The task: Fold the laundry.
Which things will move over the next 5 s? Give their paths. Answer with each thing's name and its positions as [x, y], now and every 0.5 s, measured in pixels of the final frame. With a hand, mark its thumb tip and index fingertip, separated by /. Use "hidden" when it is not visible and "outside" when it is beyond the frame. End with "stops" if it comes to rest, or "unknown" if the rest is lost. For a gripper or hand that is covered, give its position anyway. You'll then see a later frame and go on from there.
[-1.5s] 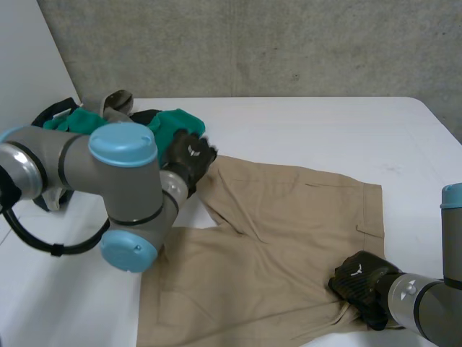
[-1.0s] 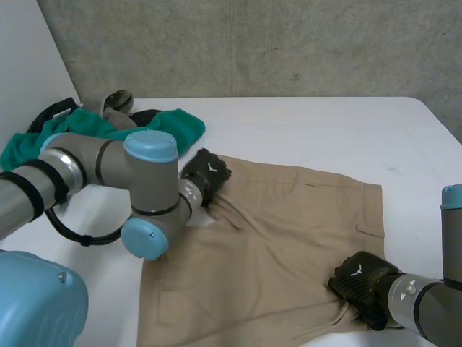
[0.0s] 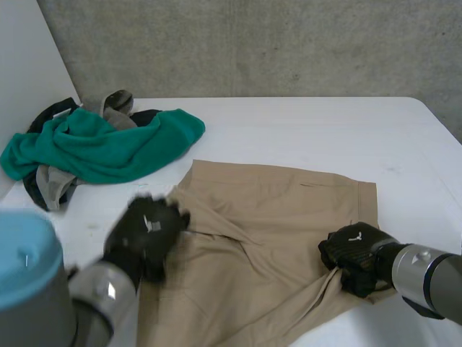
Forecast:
khaki shorts: [256, 253] [268, 229] [280, 204] [285, 195] [294, 196] [310, 195] [281, 201] [276, 207] [273, 207] [269, 205] [271, 197]
left robot hand: [159, 278]/[187, 217] [185, 226]/[207, 173] [211, 173]/[227, 130] [212, 169]/[231, 113] [200, 203]/[223, 141] [190, 198]/[215, 130] [222, 158]/[243, 87] [242, 216]/[258, 162] [244, 224]/[269, 166] [243, 214]/[280, 146] [243, 207]/[287, 134]
right robot hand: [342, 281]/[326, 260] [344, 235]/[328, 204] [346, 190]/[330, 148] [363, 184]/[351, 136] [366, 212]/[355, 189] [331, 169]/[313, 141] [316, 175]/[298, 115] [307, 219]/[295, 167] [304, 234]/[295, 185] [303, 239]/[295, 190] [305, 211]/[303, 184]

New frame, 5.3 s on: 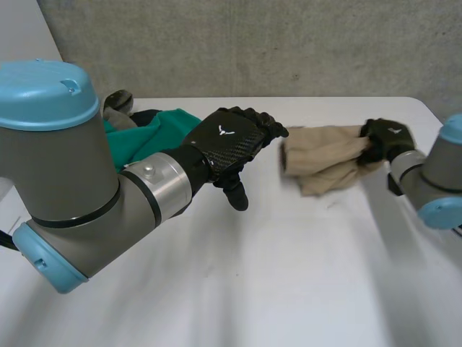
khaki shorts: [331, 158] [393, 148] [418, 145] stops
green towel: [103, 146] [103, 146] [103, 146] [103, 146] [103, 146] [104, 146] [107, 139] [152, 170] [217, 231] stops
left robot hand: [243, 208]/[287, 134] [246, 215]/[291, 143] [247, 217]/[292, 145] [160, 158]/[187, 92] [99, 124]/[112, 73] [99, 135]/[108, 101] [117, 127]/[125, 97] [177, 161]/[205, 112] [239, 249]/[284, 184] [210, 222]/[236, 178] [220, 206]/[244, 174]
right robot hand: [362, 159]/[362, 134] [428, 157]/[430, 124] outside [315, 168]/[286, 95] [314, 199]/[283, 130] [313, 241]/[280, 176] [319, 237]/[288, 173] [336, 223]/[309, 158] [350, 224]/[320, 160] [345, 259]/[303, 198] [352, 257]/[312, 195]

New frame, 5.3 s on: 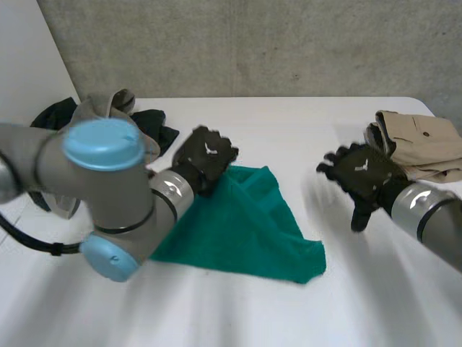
green towel: [215, 223] [193, 184] [210, 107] [243, 97] [269, 173] [273, 202] [268, 205] [270, 214] [263, 71] [262, 76] [263, 128]
left robot hand: [212, 188]/[235, 155] [155, 155]/[196, 94] [121, 68]/[142, 33] [121, 73]/[134, 50] [148, 168]/[165, 133] [148, 207]/[167, 164] [134, 213]/[153, 170] [125, 225]/[143, 189] [103, 48]/[118, 39] [111, 60]/[126, 48] [127, 132]/[143, 108]
right robot hand: [357, 228]/[319, 168] [298, 224]/[244, 176] [311, 135]/[289, 100] [346, 103]/[327, 71] [364, 176]/[337, 139] [366, 217]/[341, 176] [370, 228]/[350, 190] [394, 230]/[371, 198] [420, 70]/[405, 49] [407, 84]/[390, 61] [384, 152]/[361, 123]

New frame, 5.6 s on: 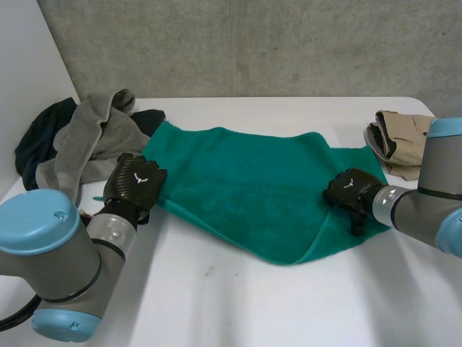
green towel: [263, 189] [263, 185] [263, 184] [263, 185] [263, 185] [263, 185] [263, 185] [263, 185] [263, 183] [264, 208] [265, 241]
left robot hand: [147, 218]/[164, 181] [149, 222]/[166, 189] [142, 233]/[162, 197] [133, 243]/[155, 201] [132, 232]/[150, 195] [126, 235]/[146, 195] [120, 237]/[142, 196] [125, 234]/[147, 192] [131, 218]/[147, 186] [120, 241]/[136, 211] [104, 274]/[123, 245]
right robot hand: [356, 233]/[326, 198] [380, 220]/[363, 192] [394, 214]/[383, 190] [400, 212]/[390, 190] [398, 213]/[389, 190] [398, 213]/[389, 190] [398, 213]/[389, 191] [397, 214]/[388, 193] [396, 215]/[388, 194] [417, 236]/[404, 209] [444, 262]/[424, 229]

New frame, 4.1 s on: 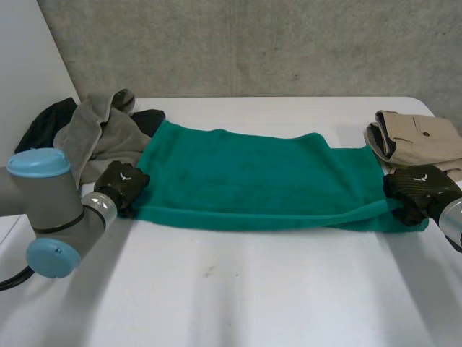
green towel: [263, 182] [264, 215] [266, 247] [278, 215] [278, 220] [298, 220] [328, 226] [278, 213] [275, 219] [270, 224] [257, 225]
left robot hand: [133, 214]/[147, 184] [117, 248]/[134, 218] [101, 281]/[121, 252] [150, 179]/[162, 155] [148, 187]/[160, 146] [143, 204]/[158, 159] [134, 218]/[154, 163] [131, 216]/[151, 158] [156, 220]/[178, 162] [179, 224]/[202, 167] [194, 231]/[215, 172]
right robot hand: [396, 215]/[388, 194] [423, 241]/[408, 213] [449, 267]/[428, 233] [398, 189]/[384, 166] [421, 214]/[403, 159] [446, 227]/[434, 192] outside [206, 222]/[192, 203] [286, 226]/[267, 199] [345, 228]/[324, 193] [323, 227]/[304, 181]

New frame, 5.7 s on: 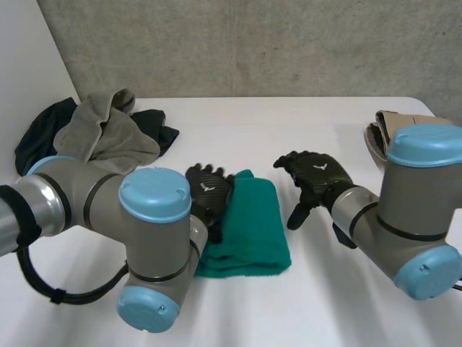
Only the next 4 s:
green towel: [238, 227] [234, 227] [230, 227] [229, 224] [246, 188] [354, 79] [404, 57] [417, 93] [429, 130]
left robot hand: [216, 241]/[232, 179] [203, 215]/[227, 146] [194, 195]/[227, 121] [202, 198]/[242, 124] [203, 199]/[243, 126] [202, 198]/[242, 124] [187, 180]/[222, 105] [164, 151]/[191, 75] [141, 121]/[160, 45]
right robot hand: [292, 226]/[276, 165] [284, 232]/[265, 166] [272, 245]/[248, 178] [243, 272]/[219, 215] [256, 223]/[237, 183] [371, 109]/[356, 65] [422, 65]/[413, 14] [429, 68]/[426, 9] [437, 71]/[440, 4]

